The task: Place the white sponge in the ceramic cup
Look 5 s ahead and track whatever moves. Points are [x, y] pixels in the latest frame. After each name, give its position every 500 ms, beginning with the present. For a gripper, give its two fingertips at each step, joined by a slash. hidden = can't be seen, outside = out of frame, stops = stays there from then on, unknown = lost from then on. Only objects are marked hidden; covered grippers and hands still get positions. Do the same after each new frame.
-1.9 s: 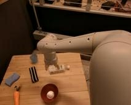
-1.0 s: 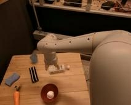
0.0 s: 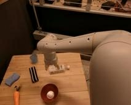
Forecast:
robot's right gripper: [46, 69]/[59, 68] [46, 69]/[59, 68] [46, 69]/[59, 68] [46, 69]/[58, 67] [38, 67]/[50, 62] [30, 69]/[40, 60] [21, 73]/[27, 61] [21, 73]/[25, 61] [19, 71]/[16, 59] [18, 73]/[12, 62] [14, 72]/[6, 64]

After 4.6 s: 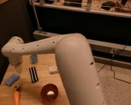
blue sponge: [12, 79] [12, 79] [12, 79] [12, 79] [12, 79] [12, 79] [12, 79] [12, 80] [13, 79] [16, 73] [18, 65]
robot's right gripper: [18, 73]/[12, 63] [13, 73]/[5, 64] [10, 75]/[1, 68] [11, 77]/[3, 70] [11, 82]/[3, 76] [12, 83]/[4, 77] [12, 84]/[4, 78] [11, 83]/[7, 79] [10, 80]/[9, 79] [11, 73]/[10, 72] [15, 64]/[14, 62]

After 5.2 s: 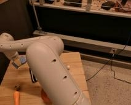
blue sponge: [19, 62] [24, 58] [27, 55] [29, 55] [31, 55] [32, 55] [33, 55] [33, 56] stops
robot's right gripper: [17, 61]/[16, 60] [21, 57]/[20, 56] [24, 55]/[23, 53] [26, 54]/[26, 52] [28, 54]/[28, 52] [30, 54]/[29, 53] [30, 55]/[30, 52] [31, 59]/[30, 50] [31, 60]/[30, 50] [31, 61]/[31, 51] [34, 58]/[34, 47]

